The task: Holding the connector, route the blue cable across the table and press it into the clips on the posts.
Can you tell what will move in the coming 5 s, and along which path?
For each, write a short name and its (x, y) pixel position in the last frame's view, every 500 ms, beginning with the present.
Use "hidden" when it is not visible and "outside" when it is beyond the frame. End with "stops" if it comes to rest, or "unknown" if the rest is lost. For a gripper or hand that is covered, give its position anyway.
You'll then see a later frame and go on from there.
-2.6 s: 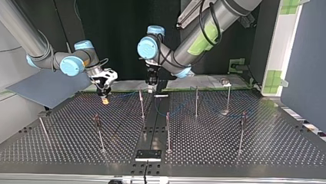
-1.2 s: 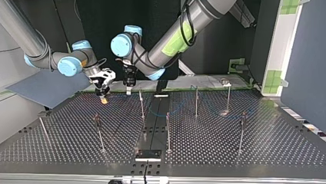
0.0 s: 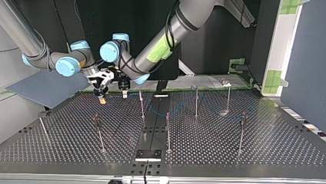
blue cable with connector: (182, 105) (182, 105) (182, 105) (182, 105) (180, 106) (178, 106) (177, 106) (174, 107) (172, 108) (169, 109) (168, 109)
robot's left gripper: (125, 95) (123, 98) (127, 95) (127, 94) (124, 94) (119, 98) (113, 99) (117, 105) (115, 115) (108, 121) (108, 122)
robot's right gripper: (106, 98) (106, 98) (105, 98) (103, 100) (99, 106) (90, 112) (89, 110) (85, 112) (80, 114) (74, 118) (71, 119)

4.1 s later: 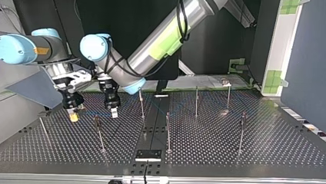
robot's left gripper: (114, 116) (108, 122) (109, 122) (108, 117) (112, 102) (113, 96) (117, 91) (123, 88) (129, 83) (137, 75) (149, 69)
robot's right gripper: (79, 115) (73, 118) stops

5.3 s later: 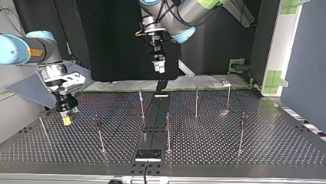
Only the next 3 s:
robot's left gripper: (158, 70) (173, 74) (180, 68) (179, 58) (177, 56) stops

